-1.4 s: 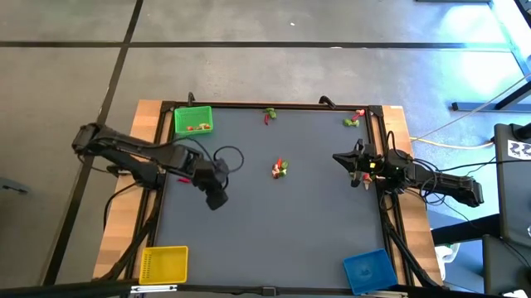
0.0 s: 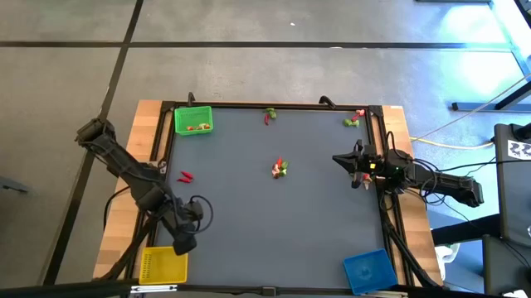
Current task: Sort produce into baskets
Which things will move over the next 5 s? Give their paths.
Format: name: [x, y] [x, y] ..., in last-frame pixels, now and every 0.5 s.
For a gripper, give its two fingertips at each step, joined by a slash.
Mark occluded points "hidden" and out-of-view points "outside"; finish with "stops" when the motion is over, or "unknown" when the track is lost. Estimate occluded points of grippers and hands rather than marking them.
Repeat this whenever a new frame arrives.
robot's left gripper: [189, 235]/[189, 236] [179, 242]/[179, 244] [172, 249]/[173, 250] [173, 261]/[173, 263] [172, 258]/[174, 261] [179, 249]/[182, 255] [202, 214]/[207, 218] [205, 192]/[213, 197] [203, 172]/[213, 180] [193, 164]/[199, 176] [190, 169]/[193, 179]

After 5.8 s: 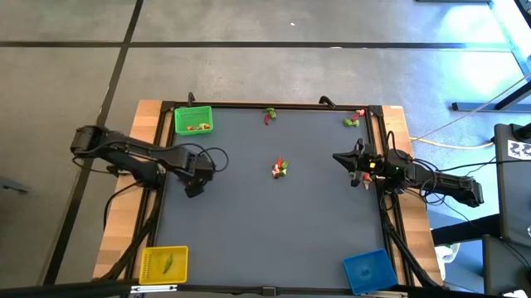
robot's left gripper: [189, 170]/[192, 177] [188, 174]/[190, 180] [190, 177]/[190, 178] [201, 183]/[201, 185] [200, 208]/[201, 210] [176, 235]/[177, 237] [165, 249]/[166, 251] [169, 250]/[171, 257] [186, 233]/[191, 240] [199, 204]/[204, 210] [200, 180]/[204, 187]

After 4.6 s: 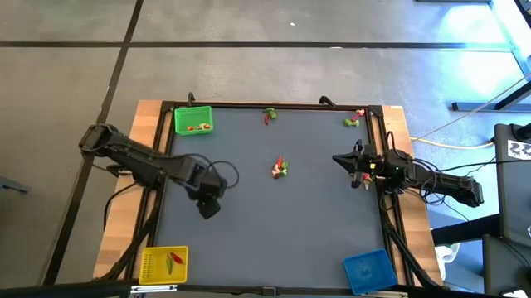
red chili pepper: hidden [182, 182] [182, 182] [181, 183] [186, 184] hidden hidden hidden hidden hidden [175, 253]
robot's left gripper: [201, 198]/[206, 205] [198, 176]/[202, 183] [184, 177]/[188, 184] [180, 180]/[182, 187] [185, 183]/[185, 184] [195, 194]/[195, 195] [185, 222]/[186, 224] [177, 253]/[178, 255] [174, 260]/[174, 262] [178, 248]/[180, 257] [208, 227]/[211, 234]

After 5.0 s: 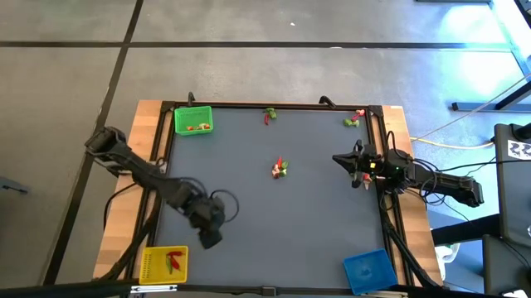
red-capped toy mushroom: [275, 174] [275, 174] hidden hidden hidden hidden hidden hidden hidden hidden [204, 123]
robot's left gripper: [208, 227]/[211, 234] [245, 184]/[249, 190] [275, 173]/[280, 179] [276, 171]/[280, 176] [277, 171]/[278, 173] [254, 144]/[256, 146] [214, 121]/[216, 123] [198, 115]/[203, 116] [225, 118]/[232, 121] [250, 125]/[256, 129] [262, 136]/[268, 141]

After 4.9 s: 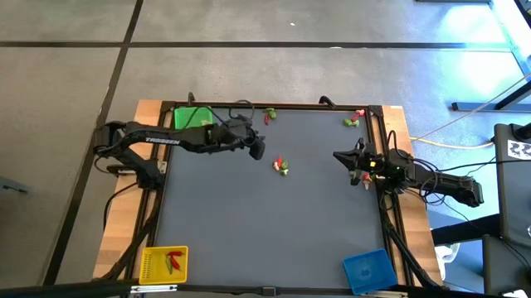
robot's left gripper: [259, 133]/[265, 138] [272, 146]/[277, 152] [277, 152]/[282, 157] [277, 155]/[280, 162] [276, 161]/[278, 167] [276, 163]/[277, 164] [261, 143]/[262, 146] [227, 122]/[230, 124] [197, 114]/[200, 115] [191, 111]/[194, 112] [190, 112]/[196, 113]

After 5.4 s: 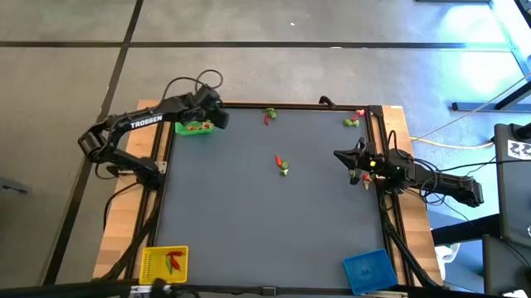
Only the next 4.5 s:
green-capped toy mushroom: [284, 172] [284, 172] [284, 172] [284, 172] [284, 172] [282, 168] [274, 161] hidden hidden hidden
robot's left gripper: [209, 111]/[218, 115] [253, 123]/[259, 130] [276, 151]/[280, 159] [285, 165]/[288, 174] [283, 171]/[285, 176] [284, 170]/[285, 172] [261, 151]/[262, 153] [216, 123]/[218, 124] [195, 118]/[197, 119] [199, 119]/[207, 121]

